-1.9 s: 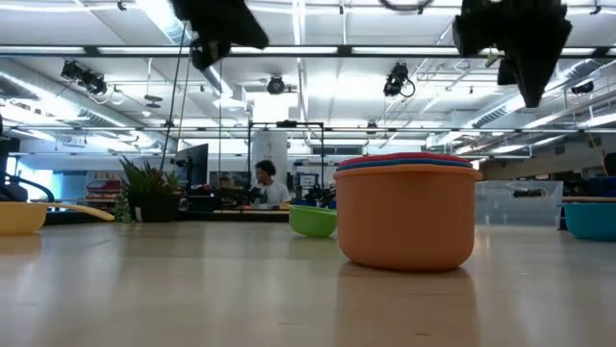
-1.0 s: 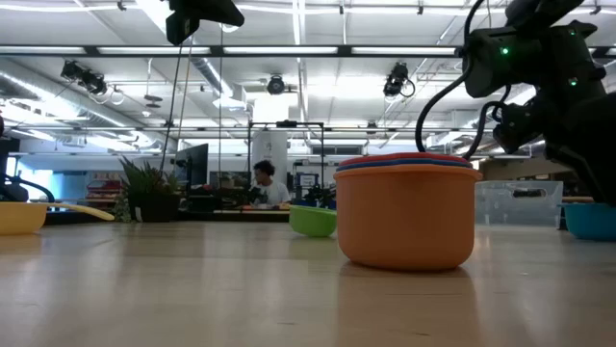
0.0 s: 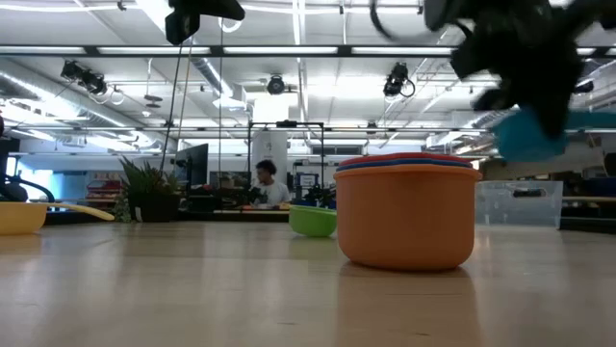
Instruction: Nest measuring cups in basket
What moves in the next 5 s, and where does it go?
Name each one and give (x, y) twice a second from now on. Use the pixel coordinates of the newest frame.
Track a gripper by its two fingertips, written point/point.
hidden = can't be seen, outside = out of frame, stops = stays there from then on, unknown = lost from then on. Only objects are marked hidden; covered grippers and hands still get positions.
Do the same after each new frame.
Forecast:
orange measuring cup: (406, 216) (406, 216) (406, 216) (406, 216) (406, 216) (399, 216) (388, 216) (380, 216) stops
dark blue measuring cup: (405, 202) (405, 202) (405, 202) (405, 202) (405, 202) (398, 202) (388, 202) (380, 202) (377, 202) stops
red measuring cup: (405, 192) (405, 192) (405, 192) (405, 192) (405, 192) (398, 191) (388, 191) (380, 192) (377, 192) stops
teal measuring cup: (541, 133) (485, 91) (429, 49) (387, 45) (387, 87) (387, 118) (377, 135) (374, 154) (374, 168) (373, 181) (373, 181)
robot's left gripper: (244, 15)/(244, 14) outside outside outside outside outside outside outside outside outside (161, 90)/(161, 89)
robot's right gripper: (558, 138)/(557, 139) (452, 62)/(451, 63) (446, 47)/(444, 47) (426, 66)/(424, 66) (422, 133)/(420, 132) (471, 130)/(455, 130) (434, 142)/(418, 141) (418, 136)/(402, 135) (411, 99)/(395, 97) (391, 37)/(390, 38) (432, 34)/(432, 34)

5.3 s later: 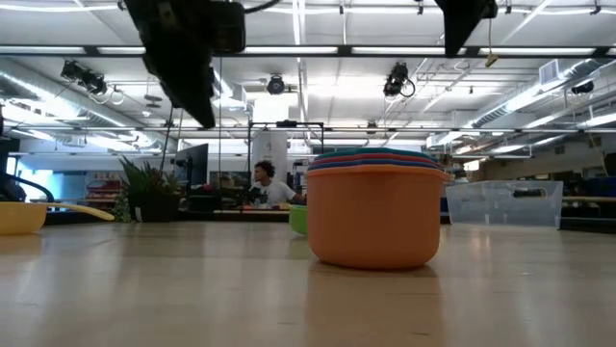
yellow measuring cup: (29, 217) (29, 217) (29, 217) (29, 217) (29, 217) (53, 197) (92, 163) (193, 135) (295, 107) (350, 93) (343, 101)
robot's left gripper: (213, 127)/(213, 126) (226, 140)/(226, 136) (82, 153)/(89, 151) (58, 149)/(69, 151) (6, 198)/(16, 205) outside (95, 177)/(96, 176) (223, 71)/(225, 69) (410, 33)/(413, 31) (388, 109)/(391, 108) (384, 111)/(390, 109)
robot's right gripper: (450, 56)/(450, 56) (452, 53)/(452, 53) (450, 53)/(450, 53) (450, 52)/(450, 52) (452, 50)/(452, 50) (450, 49)/(450, 50) (438, 17)/(438, 17) outside outside stops

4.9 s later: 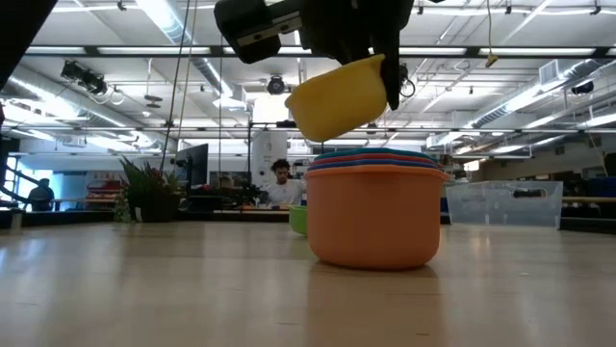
orange measuring cup: (375, 216) (384, 215) (393, 215) (402, 214) stops
dark blue measuring cup: (374, 202) (383, 202) (392, 202) (400, 201) stops
red measuring cup: (374, 192) (383, 192) (391, 192) (399, 192) stops
teal measuring cup: (373, 181) (382, 182) (390, 182) (398, 182) stops
yellow measuring cup: (339, 99) (362, 109) (384, 119) (407, 128) (422, 173) stops
robot's left gripper: (384, 111)/(389, 109) (441, 148)/(449, 145) (454, 143)/(462, 140) (455, 135)/(459, 133) (453, 126)/(493, 101) (436, 34)/(460, 12) (279, 24)/(280, 23) (208, 72)/(208, 72) (182, 50)/(182, 50) (183, 129)/(183, 128) (225, 197)/(225, 197)
robot's right gripper: outside outside outside outside outside outside outside (535, 31)/(535, 31) (533, 45)/(533, 45) (558, 89)/(558, 89) (581, 162)/(581, 162)

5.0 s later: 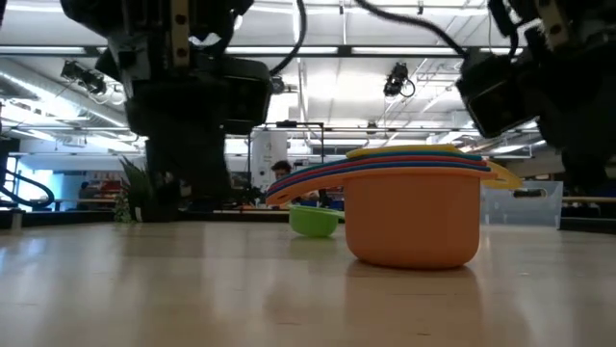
orange measuring cup: (402, 214) (403, 214) (410, 214) (418, 215) (420, 215) (421, 215) (430, 215) (442, 216) (450, 216) stops
dark blue measuring cup: (400, 201) (402, 201) (408, 202) (416, 202) (418, 202) (419, 202) (429, 202) (440, 202) (449, 202) stops
red measuring cup: (399, 192) (401, 192) (407, 192) (415, 193) (417, 193) (418, 193) (428, 193) (440, 193) (449, 193) stops
teal measuring cup: (398, 182) (400, 182) (406, 182) (414, 183) (416, 183) (417, 183) (427, 183) (439, 182) (449, 182) stops
yellow measuring cup: (422, 173) (420, 173) (417, 173) (420, 172) (420, 172) (420, 172) (428, 172) (438, 172) (447, 173) stops
green measuring cup: (317, 221) (317, 221) (317, 221) (317, 221) (317, 221) (317, 221) (328, 220) (343, 220) (354, 220) stops
robot's left gripper: (225, 197)/(225, 197) (258, 218)/(258, 217) (283, 218)/(283, 218) (314, 199)/(314, 198) (295, 165)/(295, 165) (292, 210)/(292, 210) (385, 203)/(385, 202) (377, 178)/(377, 178) (327, 143)/(327, 143) (323, 123)/(323, 123) (323, 123)/(323, 123)
robot's right gripper: (581, 162)/(581, 162) (524, 190)/(524, 190) (474, 187)/(474, 187) (440, 186)/(440, 186) (439, 182)/(439, 182) (436, 180)/(436, 180) (439, 183)/(439, 183) (422, 169)/(422, 169) (379, 152)/(379, 155) (365, 169)/(368, 177) (357, 218)/(360, 223)

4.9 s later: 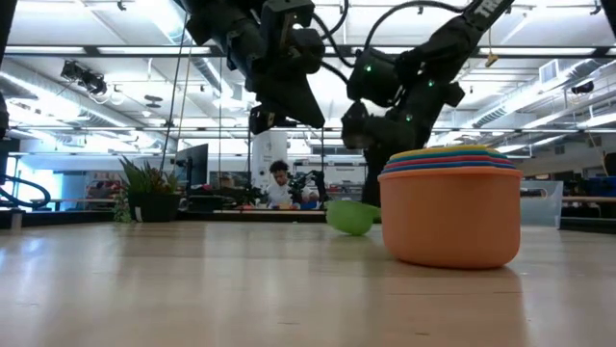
green measuring cup: (353, 217) (358, 221) (392, 157) (447, 75) (464, 71) (482, 102) (474, 119) (457, 148) (450, 160) stops
robot's left gripper: (323, 123)/(323, 123) (322, 123)/(322, 123) (317, 95)/(317, 95) (269, 38)/(269, 38) (240, 13)/(240, 12) (215, 33)/(215, 33) (215, 33)/(215, 33) (215, 33)/(215, 33) (146, 39)/(145, 38) outside outside
robot's right gripper: (360, 212)/(363, 217) (350, 226)/(351, 228) (384, 172)/(383, 173) (417, 89)/(414, 90) (430, 78)/(425, 79) (448, 116)/(443, 117) (441, 129)/(424, 130) (396, 113)/(378, 114) (367, 122)/(363, 122) (369, 73)/(368, 73) (367, 59)/(366, 59)

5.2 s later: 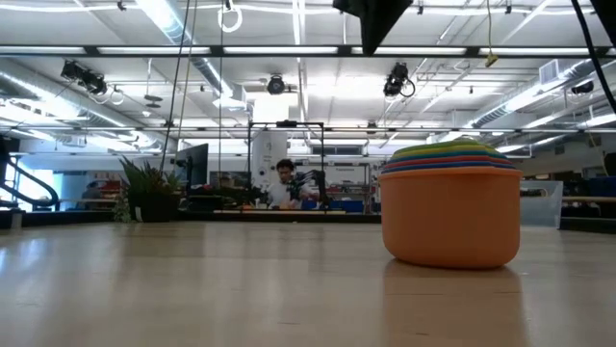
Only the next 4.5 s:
purple measuring cup: hidden hidden hidden hidden hidden hidden (273, 6) (307, 13) (362, 25) (418, 36)
robot's left gripper: outside outside outside outside outside outside (116, 70)/(116, 68) (294, 14)/(295, 13) (338, 47)/(340, 45) (398, 65)/(400, 63)
robot's right gripper: (369, 55)/(369, 55) (371, 33)/(371, 33) (370, 33)/(370, 33) (370, 35)/(369, 35) (369, 40)/(369, 40) outside outside (471, 6)/(471, 6) (497, 18)/(497, 19) (508, 30)/(508, 31)

